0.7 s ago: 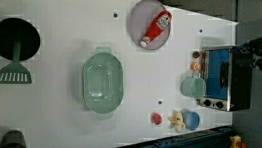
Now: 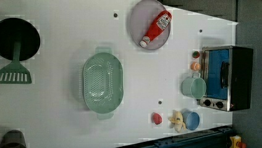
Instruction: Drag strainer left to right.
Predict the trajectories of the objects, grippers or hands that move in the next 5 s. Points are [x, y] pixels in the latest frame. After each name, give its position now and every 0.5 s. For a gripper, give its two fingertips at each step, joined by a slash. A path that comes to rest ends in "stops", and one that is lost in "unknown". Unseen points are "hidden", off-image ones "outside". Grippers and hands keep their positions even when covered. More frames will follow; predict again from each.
green oval strainer: [103, 83] [103, 83] [103, 83] [103, 83] [113, 82] [122, 82] [132, 81] [145, 81] [160, 80] [172, 79] [172, 79]
robot gripper: outside outside [124, 86]/[134, 105] [105, 77]/[110, 98] [113, 70]/[115, 89] [124, 70]/[126, 89] [136, 71]/[137, 89] [150, 71]/[151, 88] [164, 71]/[165, 87] [175, 71]/[177, 87] [177, 72]/[180, 88]

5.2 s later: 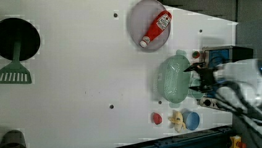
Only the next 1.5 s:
robot gripper: [183, 71]/[189, 87] [229, 66]/[237, 85] outside [242, 74]/[255, 92]

